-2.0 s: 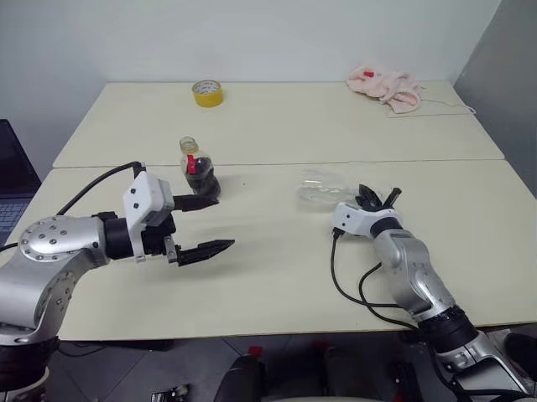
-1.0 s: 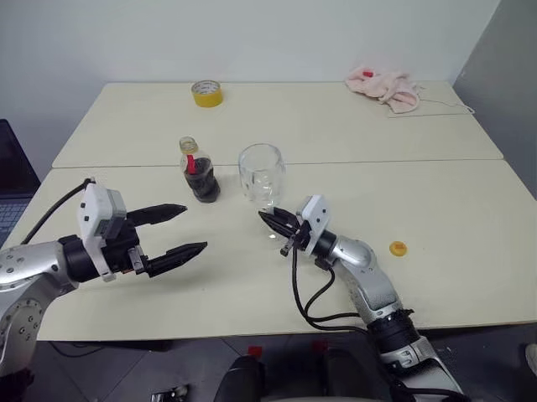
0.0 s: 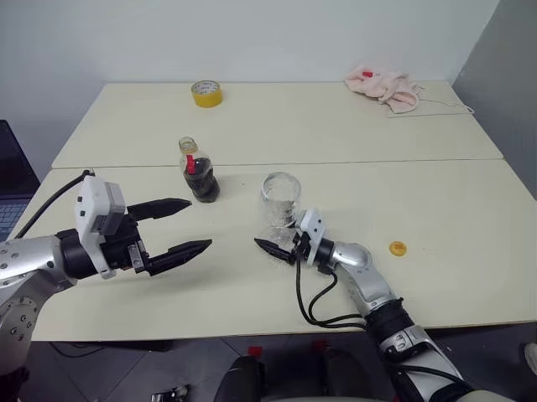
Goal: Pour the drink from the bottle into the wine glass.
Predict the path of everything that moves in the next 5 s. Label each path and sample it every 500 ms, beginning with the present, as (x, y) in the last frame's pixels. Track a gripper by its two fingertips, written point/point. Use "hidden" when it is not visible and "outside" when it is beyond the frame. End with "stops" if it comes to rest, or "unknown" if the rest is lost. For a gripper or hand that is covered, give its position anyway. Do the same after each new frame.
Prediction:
plastic cola bottle: (199, 172) (199, 172) (199, 172) (206, 170) (206, 170) (206, 170) (206, 170) (207, 170) (211, 168) (222, 161) (235, 151)
left gripper: (192, 203)/(212, 241) (189, 202)/(210, 240) (183, 200)/(209, 231) (172, 192)/(206, 210) (175, 187)/(210, 201) (178, 181)/(214, 192) (183, 175)/(219, 183) (193, 169)/(229, 176) (199, 164)/(227, 170) (209, 156)/(236, 163) (223, 146)/(248, 159)
right gripper: (254, 239)/(274, 208) (253, 239)/(272, 207) (278, 249)/(293, 216) (334, 247)/(353, 214) (329, 242)/(349, 206) (325, 237)/(346, 198) (322, 234)/(343, 192) (322, 228)/(343, 185) (322, 224)/(344, 181) (320, 220)/(343, 176) (309, 221)/(330, 176)

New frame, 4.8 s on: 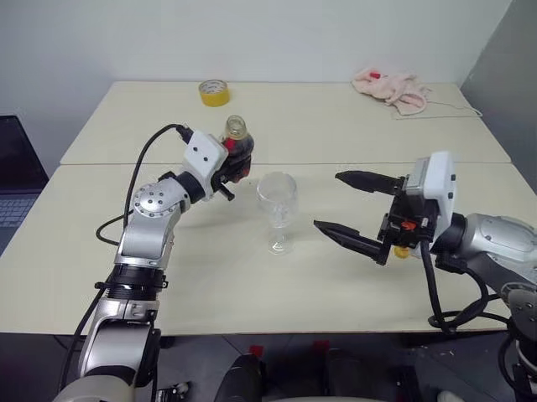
plastic cola bottle: (236, 151) (234, 151) (237, 150) (240, 146) (238, 144) (240, 141) (242, 139) (243, 136) (243, 133) stops
left gripper: (222, 147)/(251, 157) (224, 143)/(245, 161) (232, 137)/(241, 160) (245, 130)/(243, 152) (250, 126)/(246, 148) (253, 123)/(248, 144) (255, 120)/(250, 141) (255, 117)/(251, 138) stops
right gripper: (314, 221)/(335, 175) (302, 220)/(323, 177) (295, 221)/(314, 180) (292, 221)/(311, 181) (288, 220)/(308, 179) (288, 221)/(307, 180) (287, 222)/(306, 181) (286, 224)/(305, 182) stops

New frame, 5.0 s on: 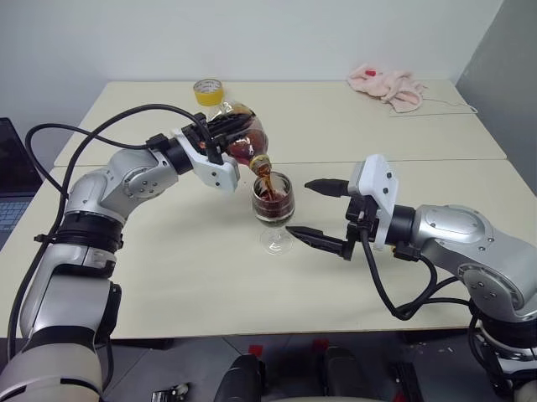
plastic cola bottle: (239, 133) (239, 133) (239, 132) (242, 140) (222, 145) (200, 158) (188, 171) (186, 168) (187, 167) (189, 167) (191, 168)
left gripper: (252, 116)/(248, 137) (252, 116)/(248, 137) (251, 115)/(248, 136) (253, 122)/(248, 143) (220, 137)/(233, 151) (187, 155)/(214, 162) (174, 167)/(202, 171) (171, 165)/(204, 169) (167, 169)/(208, 174) (164, 185)/(205, 191) (166, 196)/(208, 201)
right gripper: (285, 227)/(304, 185) (284, 227)/(303, 185) (284, 228)/(303, 185) (284, 227)/(302, 185) (285, 227)/(304, 183) (285, 226)/(304, 180) (284, 227)/(301, 178) (284, 230)/(301, 181) (288, 236)/(304, 189) (317, 229)/(338, 197) (348, 208)/(378, 196)

